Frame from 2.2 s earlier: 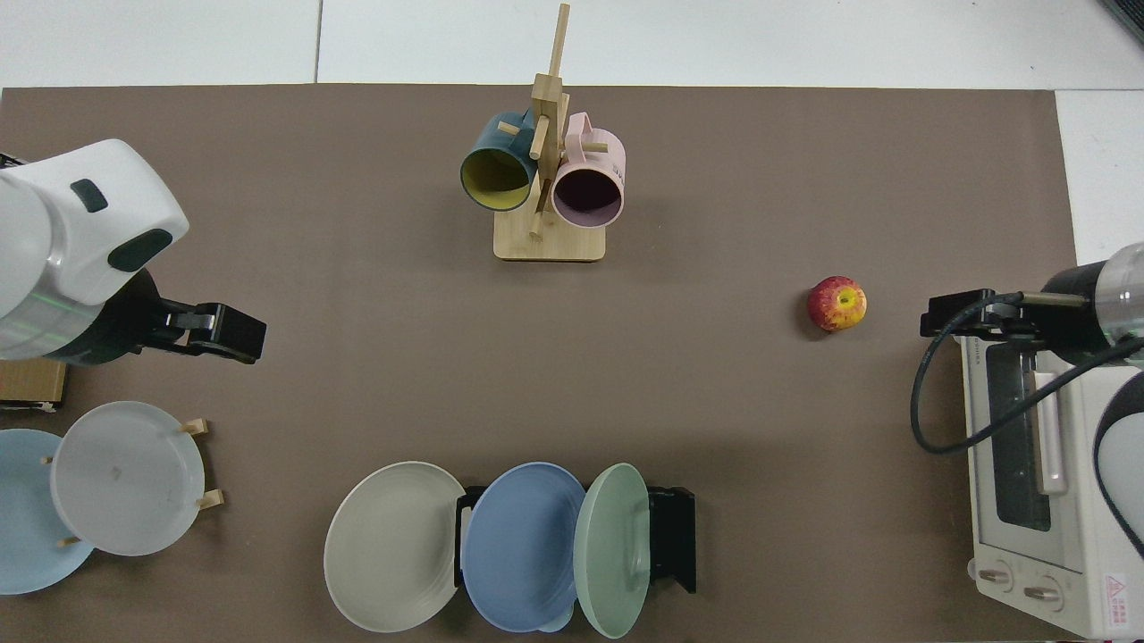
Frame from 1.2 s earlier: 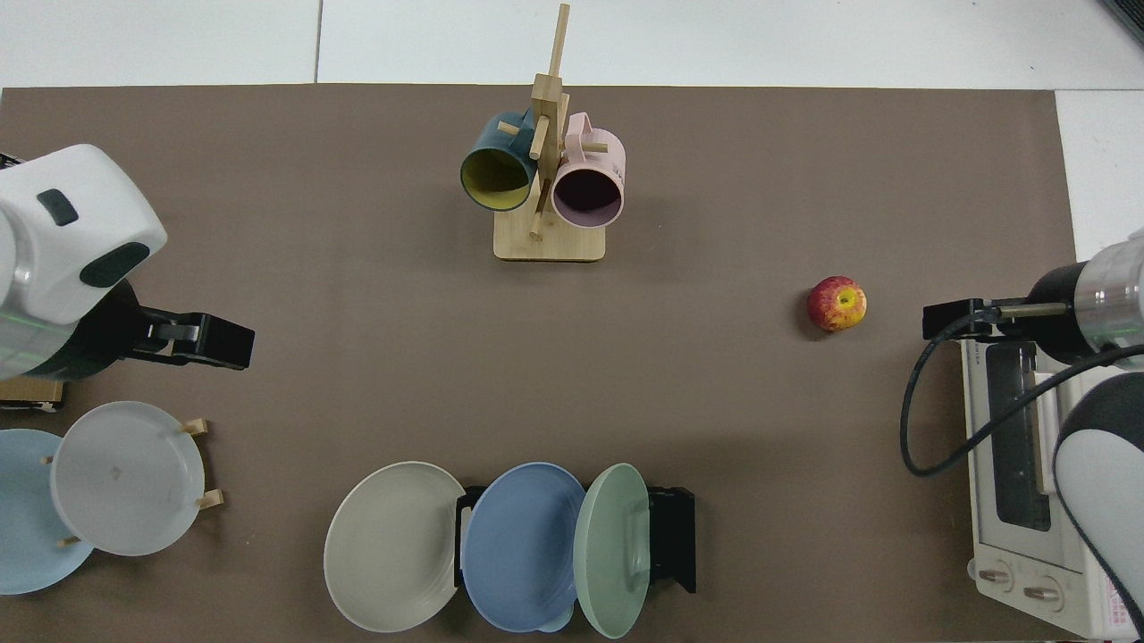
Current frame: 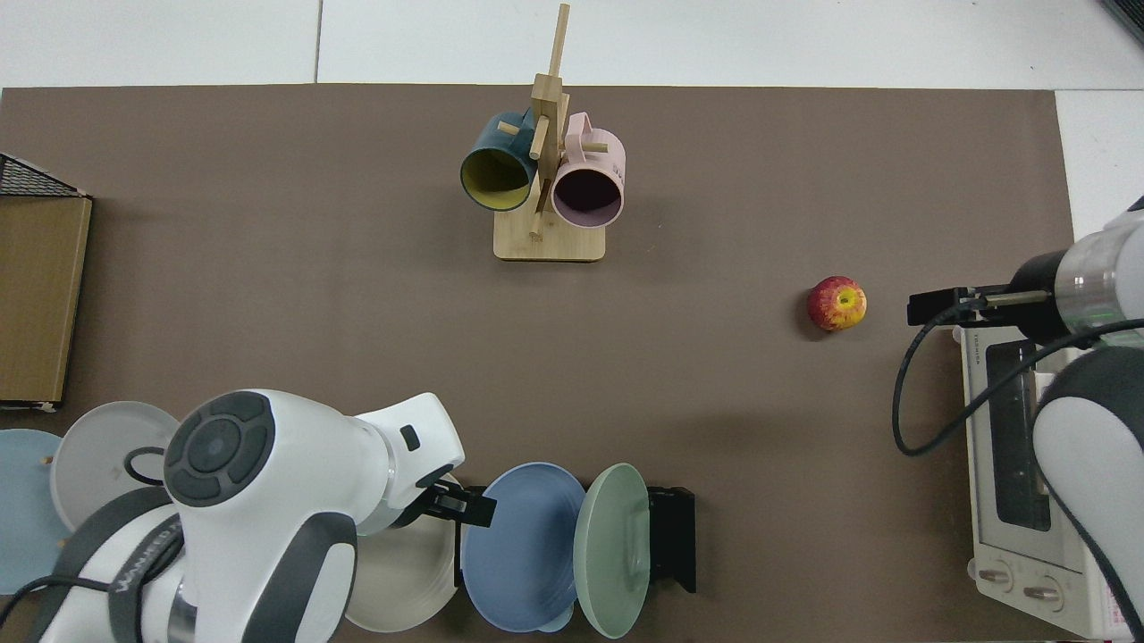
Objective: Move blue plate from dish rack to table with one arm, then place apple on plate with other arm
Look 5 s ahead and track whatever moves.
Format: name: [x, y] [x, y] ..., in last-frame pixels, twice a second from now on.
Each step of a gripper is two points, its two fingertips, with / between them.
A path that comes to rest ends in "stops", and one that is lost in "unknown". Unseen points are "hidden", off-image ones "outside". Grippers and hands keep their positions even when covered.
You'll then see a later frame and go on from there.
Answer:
blue plate: [524, 547] [524, 547] [522, 541] [505, 507] [467, 422] [495, 367] [517, 352] [537, 352] [547, 354] stops
red apple: [836, 304] [836, 304] [836, 304] [836, 304] [836, 304] [836, 304] [839, 295] [862, 265] [827, 248] [693, 270] hidden
robot's left gripper: [480, 509]/[410, 488] [531, 548]/[466, 529] [525, 552]/[492, 542] [485, 508]/[475, 506] [438, 426]/[428, 424] [478, 363]/[470, 363] [489, 355]/[481, 356] [518, 350]/[475, 352] [504, 346]/[452, 345] [391, 367]/[312, 353] [305, 331]/[208, 313]
robot's right gripper: [1002, 314]/[915, 315] [922, 268]/[851, 269] [875, 279]/[813, 280] [862, 297]/[802, 298] [865, 301]/[804, 303] [863, 305]/[803, 307] [855, 306]/[808, 308] [876, 259]/[825, 259] [860, 244]/[804, 244] [718, 265]/[662, 266] [571, 336]/[517, 334]

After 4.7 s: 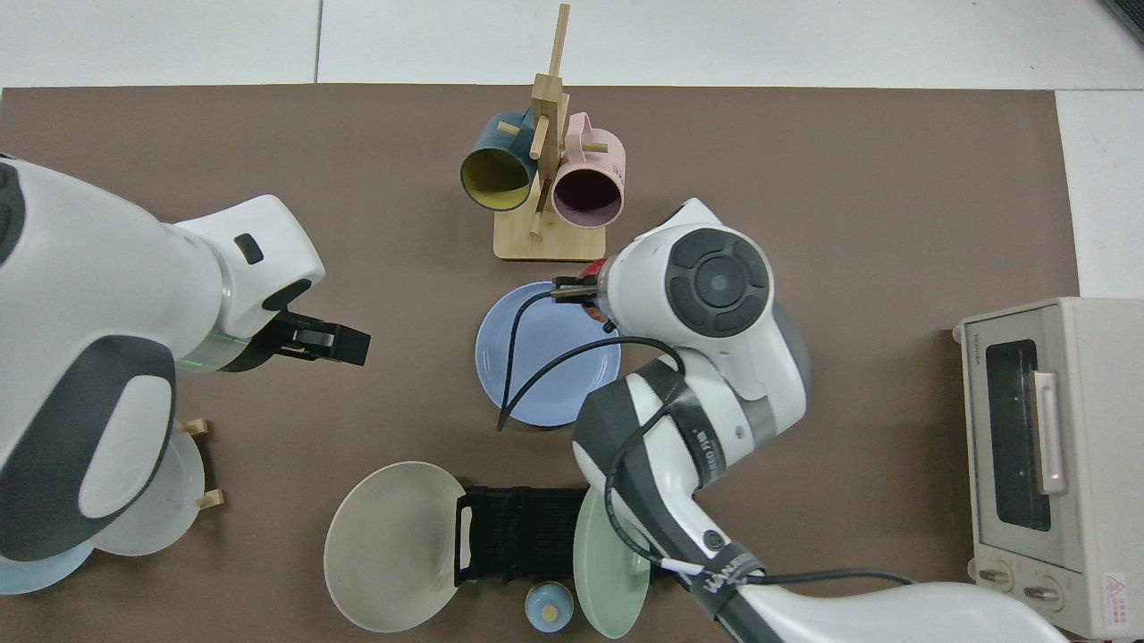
red apple: [608, 291] hidden hidden hidden hidden [549, 364] stops
robot's left gripper: [352, 351]/[265, 336] [301, 317]/[202, 299] [274, 321]/[172, 307] [232, 326]/[126, 319] [230, 346]/[122, 338] [208, 345]/[98, 340] stops
robot's right gripper: [631, 294]/[575, 294] [567, 362]/[515, 360] [574, 369]/[525, 366] [574, 368]/[524, 366] [581, 368]/[518, 364] [644, 318]/[577, 305] [851, 291]/[771, 284] [990, 307]/[905, 299] [987, 307]/[902, 299] [1054, 318]/[961, 312] [1056, 317]/[962, 312]

